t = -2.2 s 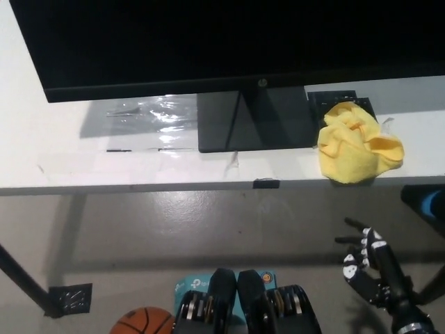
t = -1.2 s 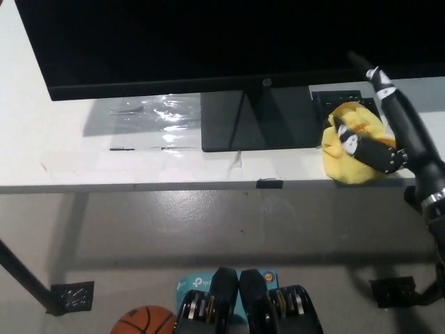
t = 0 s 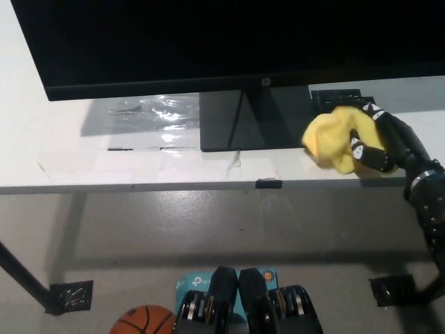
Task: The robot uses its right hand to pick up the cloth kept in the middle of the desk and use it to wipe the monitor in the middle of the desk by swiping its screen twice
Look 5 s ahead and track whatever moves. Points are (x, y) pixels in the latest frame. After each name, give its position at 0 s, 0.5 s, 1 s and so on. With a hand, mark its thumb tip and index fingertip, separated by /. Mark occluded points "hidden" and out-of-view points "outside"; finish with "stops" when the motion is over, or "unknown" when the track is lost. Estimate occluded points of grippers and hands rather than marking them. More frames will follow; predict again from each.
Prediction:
yellow cloth: (346, 140) (349, 144) (365, 134) (411, 73) (412, 39) (349, 27) (265, 24) (244, 28) (319, 32) (398, 44) (404, 46)
right robot hand: (353, 130)/(343, 102) (352, 124)/(353, 110) (380, 112)/(384, 101) outside outside outside outside outside outside (410, 11)/(415, 1) (418, 18)/(423, 3)

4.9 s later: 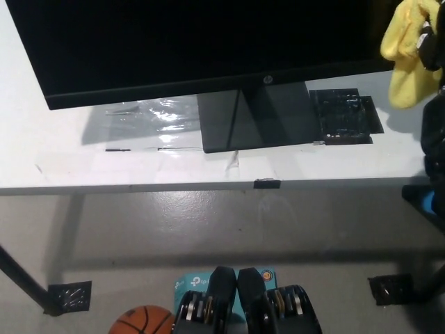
yellow cloth: (412, 47) (371, 40) (292, 35) (227, 40) (262, 60) (365, 107) (389, 150) (370, 124) (362, 113) (365, 124) (373, 143)
right robot hand: (428, 22)/(432, 3) (381, 4)/(385, 1) outside (231, 0)/(236, 0) (268, 27)/(270, 20) (375, 95)/(372, 71) (403, 138)/(399, 118) (365, 151)/(367, 103) (356, 145)/(358, 90) (367, 160)/(362, 104) (383, 182)/(368, 127)

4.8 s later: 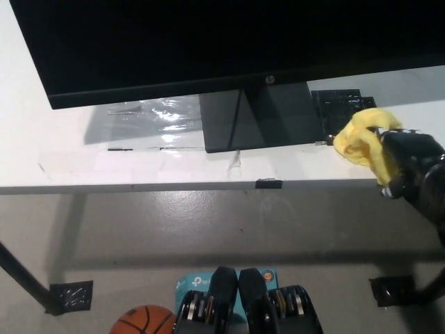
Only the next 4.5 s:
yellow cloth: (371, 143) (378, 143) (390, 132) (402, 87) (361, 123) (294, 223) (282, 252) (304, 240) (306, 253) (306, 253)
right robot hand: (381, 186)/(368, 129) (387, 174)/(369, 125) (407, 149)/(387, 99) (422, 94)/(399, 46) (389, 154)/(364, 93) (307, 247)/(294, 195) (296, 266)/(291, 225) (316, 246)/(320, 212) (322, 239)/(318, 211) (322, 238)/(316, 213)

